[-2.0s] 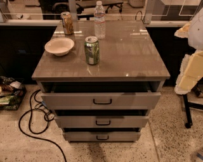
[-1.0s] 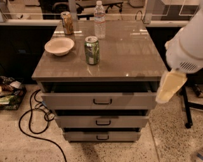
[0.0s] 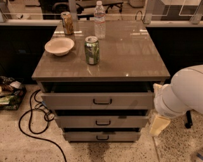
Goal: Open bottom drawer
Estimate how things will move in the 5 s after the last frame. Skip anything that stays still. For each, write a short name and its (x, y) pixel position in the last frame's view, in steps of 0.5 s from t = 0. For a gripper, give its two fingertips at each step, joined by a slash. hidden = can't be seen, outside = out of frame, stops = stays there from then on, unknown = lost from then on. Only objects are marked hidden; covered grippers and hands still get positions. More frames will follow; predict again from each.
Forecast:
robot gripper: (154, 85)/(153, 134) (155, 87)/(154, 137) (158, 96)/(158, 145) (160, 112)/(163, 158) (156, 126)/(161, 161) (147, 130)/(153, 161) (145, 130)/(151, 161) (144, 131)/(151, 161) (143, 134)/(151, 161) (138, 133)/(147, 161) (130, 129)/(138, 161)

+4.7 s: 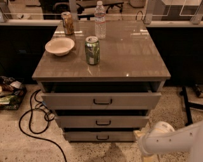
robot gripper: (134, 131)/(143, 161) (128, 128)/(135, 161) (126, 128)/(132, 161) (126, 130)/(132, 161) (125, 134)/(131, 161) (125, 137)/(129, 161) (124, 138)/(128, 161) (121, 135)/(126, 161) (118, 132)/(122, 160) (118, 131)/(120, 157) (117, 129)/(119, 154)

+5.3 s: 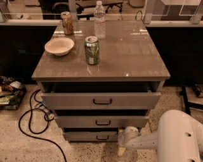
robot gripper: (119, 129)/(120, 155) (119, 130)/(119, 150) (119, 131)/(119, 144) (119, 132)/(119, 142) (119, 132)/(119, 141) (119, 132)/(119, 141) (119, 132)/(119, 141) (119, 132)/(119, 141) (119, 132)/(119, 141) (119, 132)/(119, 141) (119, 132)/(119, 144)

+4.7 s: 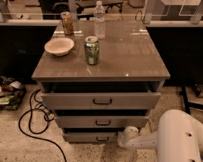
robot gripper: (119, 132)/(119, 141) (119, 132)/(119, 146) (119, 129)/(120, 156) (120, 129)/(121, 156) (121, 129)/(121, 156) (120, 131)/(120, 150) (120, 133)/(120, 142) stops

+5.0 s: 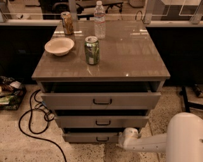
robot gripper: (120, 133)/(120, 141) (120, 133)/(120, 141) (120, 133)/(120, 141) (120, 132)/(120, 150) (121, 129)/(121, 156) (120, 131)/(120, 151) (120, 133)/(120, 146) (120, 135)/(120, 142) (120, 135)/(120, 141) (120, 135)/(120, 140) (121, 134)/(121, 137)

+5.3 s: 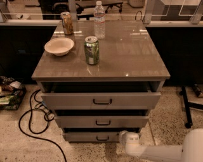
robot gripper: (121, 133)/(121, 136) (122, 132)/(122, 135) (123, 131)/(123, 134) (123, 130)/(123, 133) (122, 129)/(122, 132) (122, 129)/(122, 132) (122, 129)/(122, 132) (121, 129)/(121, 132) (121, 129)/(121, 132) (120, 130)/(120, 133) (120, 131)/(120, 134)

